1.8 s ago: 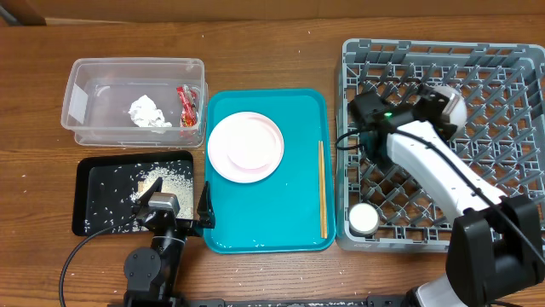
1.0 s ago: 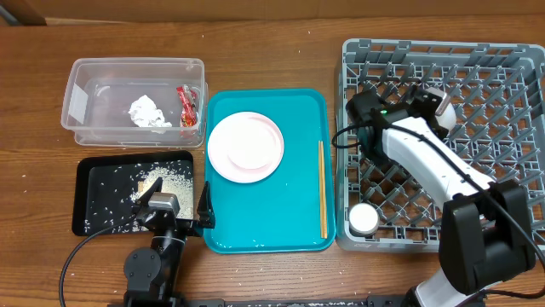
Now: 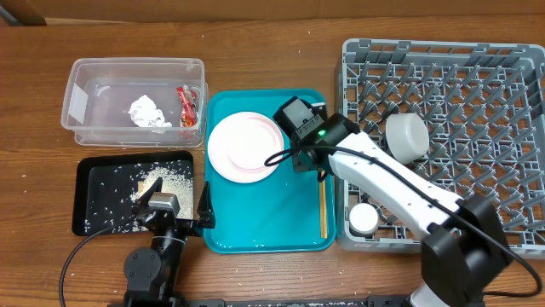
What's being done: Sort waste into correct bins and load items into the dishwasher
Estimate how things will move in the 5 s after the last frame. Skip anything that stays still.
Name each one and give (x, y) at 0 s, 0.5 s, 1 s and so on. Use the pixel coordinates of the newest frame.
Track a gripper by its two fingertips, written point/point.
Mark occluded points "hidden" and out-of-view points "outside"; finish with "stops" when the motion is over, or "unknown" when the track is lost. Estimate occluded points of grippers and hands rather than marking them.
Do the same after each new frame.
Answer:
wooden chopstick: (321, 189) (317, 189) (313, 189) (311, 191) (310, 192) (309, 192) (310, 191) (308, 191) (306, 185) (314, 151) (357, 122)
wooden chopstick: (324, 189) (320, 189) (316, 189) (315, 190) (313, 191) (313, 192) (313, 190) (323, 179) (321, 164) (282, 140) (282, 140)
robot's right gripper: (311, 159)/(328, 155) (314, 181)/(326, 176) (313, 189)/(325, 183) (312, 186)/(321, 182) (312, 189)/(318, 185) (311, 195)/(318, 191) (311, 186)/(323, 180) (305, 189)/(313, 184) (308, 187)/(309, 186) (312, 135)/(313, 135) (361, 116)/(361, 116)

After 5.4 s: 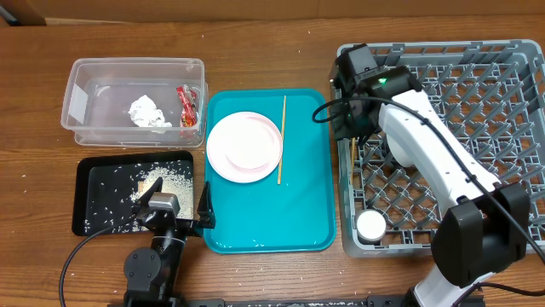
wooden chopstick: (282, 140) (282, 140) (282, 140) (289, 141) (305, 140) (331, 135) (355, 137) (353, 142) stops
small pink bowl: (251, 143) (251, 143) (251, 143) (251, 143) (251, 143) (251, 143) (251, 143) (251, 143) (257, 143) (271, 136) (282, 119)
pale pink plate: (244, 148) (244, 148) (244, 148) (244, 148) (244, 148) (244, 148) (244, 148) (244, 148) (247, 149) (257, 144) (272, 130)
robot's right gripper: (339, 133)/(357, 129) (288, 121)/(299, 120) (281, 111)/(293, 112) (289, 123)/(296, 124) (316, 136)/(316, 136) (347, 91)/(347, 91) (345, 116)/(360, 113) (280, 129)/(295, 127) (283, 148)/(283, 148) (310, 126)/(310, 126) (314, 125)/(314, 125)

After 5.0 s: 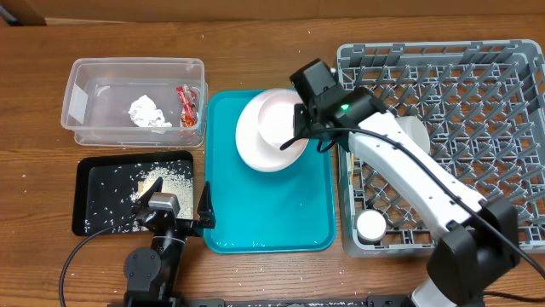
small pink bowl: (282, 119) (273, 150) (272, 156) (269, 158) (268, 159) (268, 158) (284, 147) (344, 113) (448, 92) (512, 123) (505, 133)
pale pink plate: (272, 130) (263, 160) (261, 166) (261, 166) (261, 166) (261, 166) (263, 166) stops
robot's right gripper: (314, 125)/(314, 125) (298, 155)/(303, 155) (293, 156)/(308, 155) (294, 159)/(295, 159) (297, 158)/(298, 158) (294, 154)/(295, 154) (315, 151)/(315, 151) (382, 127)/(383, 127) (499, 117)/(499, 117) (522, 151)/(522, 151) (518, 153)/(518, 153)

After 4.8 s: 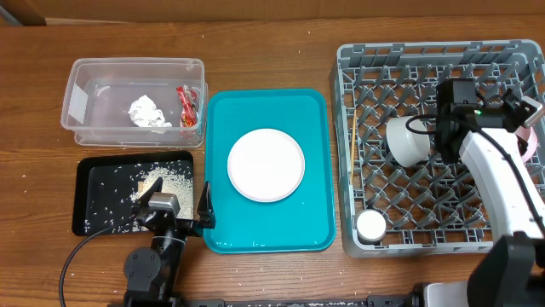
small pink bowl: (518, 138) (485, 125) (465, 123) (445, 136) (437, 145) (437, 145) (437, 145) (437, 145) (437, 145) hidden hidden
pale pink plate: (266, 165) (266, 165) (266, 165) (266, 165) (266, 165) (266, 165) (272, 164) (412, 113) (493, 84) (486, 88) (478, 93)
robot's right gripper: (527, 154)/(527, 154) (492, 136)/(493, 136) (478, 132)/(478, 133) (430, 130)/(446, 130) (301, 128)/(325, 127) (303, 161)/(317, 158) (313, 158)/(313, 158) (443, 108)/(443, 108) outside (520, 139)/(520, 139) (500, 122)/(501, 122)

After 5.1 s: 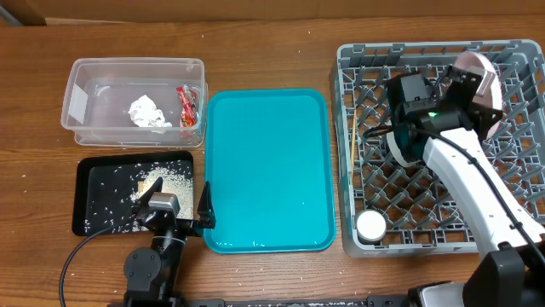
pale pink plate: (477, 94) (498, 108) (477, 119) (461, 121) stops
robot's right gripper: (506, 118)/(506, 118) (527, 131)/(527, 131) (473, 127)/(495, 129) (401, 113)/(446, 117) (334, 181)/(386, 160) (364, 167)/(423, 150) (419, 148)/(477, 146) (393, 182)/(440, 174) (382, 178)/(426, 171) stops

